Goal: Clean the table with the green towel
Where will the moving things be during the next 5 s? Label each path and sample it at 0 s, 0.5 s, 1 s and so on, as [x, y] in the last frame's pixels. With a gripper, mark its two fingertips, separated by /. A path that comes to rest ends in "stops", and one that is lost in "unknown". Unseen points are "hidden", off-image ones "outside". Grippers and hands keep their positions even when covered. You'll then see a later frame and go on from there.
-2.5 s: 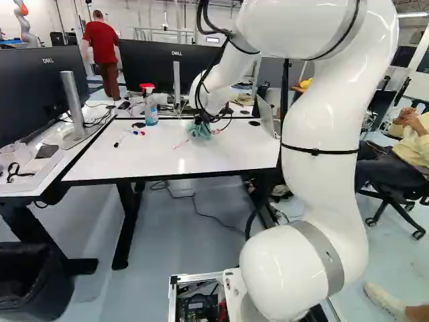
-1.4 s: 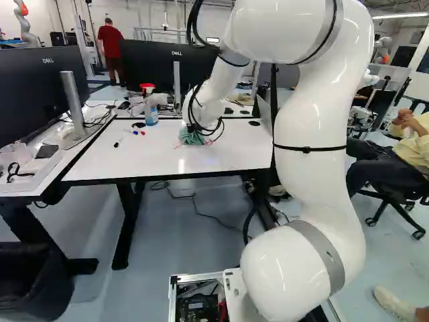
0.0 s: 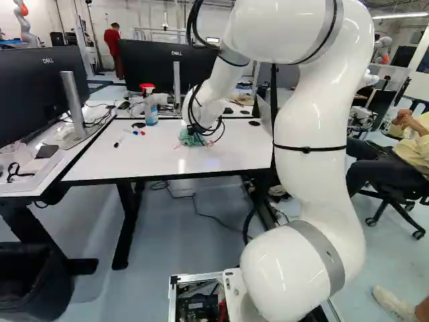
green towel: [192, 137] [187, 138] [183, 141] [176, 145] [180, 146] [187, 147] [188, 145] [186, 142] [182, 140] [174, 142] [171, 145]
robot's right gripper: [191, 136]/[196, 136] [186, 136]/[192, 136] [180, 140]/[186, 139] [173, 143]/[179, 142] [174, 148]/[180, 146] [184, 147]/[190, 146] [191, 143]/[197, 142] [189, 139]/[194, 138] [180, 138]/[185, 137] [171, 140]/[177, 138] [167, 145]/[172, 143]

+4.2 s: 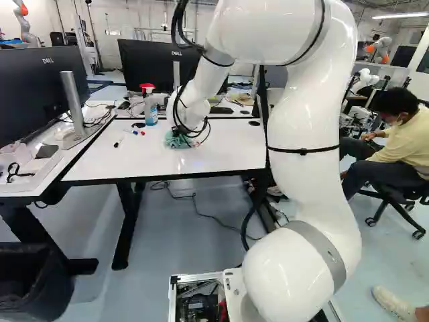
green towel: [178, 140] [172, 143] [173, 146] [176, 150] [184, 148] [186, 143] [187, 140] [188, 138] [196, 138] [206, 137] [211, 135]
robot's right gripper: [176, 138]/[181, 137] [169, 141]/[174, 140] [166, 147]/[172, 145] [173, 149]/[179, 147] [183, 146]/[189, 145] [185, 141]/[190, 140] [184, 138]/[189, 137] [185, 135]/[190, 134] [194, 135]/[200, 134] [205, 134]/[210, 134] [210, 132]/[216, 132]

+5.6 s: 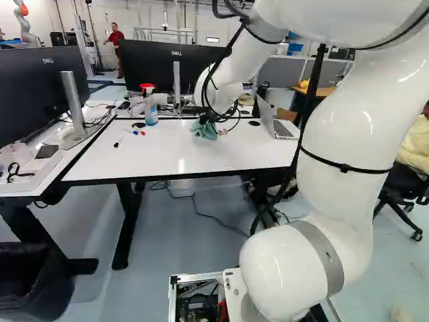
green towel: [204, 129] [193, 124] [184, 128] [178, 133] [177, 139] [177, 140] [178, 141] [178, 141] [177, 142] [175, 143] [174, 144]
robot's right gripper: [202, 126]/[208, 126] [192, 120]/[197, 120] [182, 123]/[188, 123] [175, 129]/[180, 128] [174, 135]/[180, 134] [174, 136]/[180, 135] [175, 138]/[180, 137] [175, 140]/[181, 139] [175, 140]/[181, 139] [172, 140]/[178, 139] [169, 144]/[175, 143]

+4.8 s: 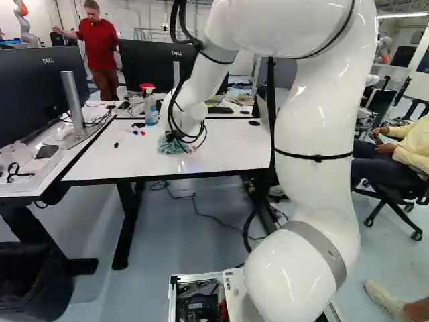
green towel: [172, 144] [177, 144] [183, 144] [180, 145] [175, 146] [179, 150] [183, 147] [184, 144] [190, 141] [199, 136] [204, 132]
robot's right gripper: [169, 142]/[175, 141] [173, 146]/[179, 144] [182, 143]/[188, 142] [179, 141]/[185, 140] [172, 144]/[178, 143] [176, 149]/[182, 147] [182, 145]/[188, 144] [181, 142]/[187, 141] [186, 138]/[192, 137] [197, 133]/[202, 132] [202, 128]/[208, 128]

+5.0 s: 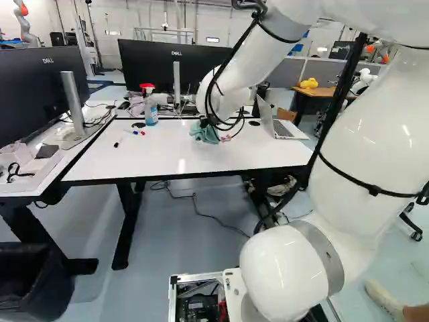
green towel: [204, 132] [209, 133] [218, 133] [227, 132] [237, 132] [243, 131] [240, 140] stops
robot's right gripper: [202, 128]/[208, 128] [207, 128]/[212, 128] [216, 129]/[222, 128] [226, 128]/[232, 128] [235, 128]/[241, 128] [243, 126]/[249, 127] [240, 126]/[252, 127] [235, 124]/[259, 126] [234, 125]/[259, 127] [232, 126]/[257, 128] [229, 130]/[254, 132]

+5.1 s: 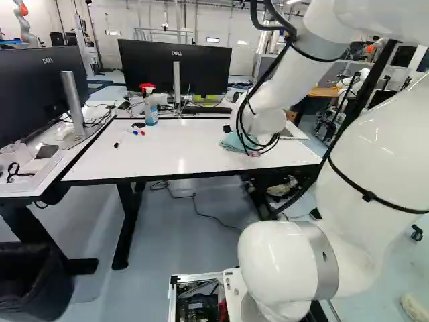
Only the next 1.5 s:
robot's right gripper: [228, 131]/[254, 133] [224, 138]/[251, 138] [221, 143]/[250, 143] [220, 147]/[249, 146]

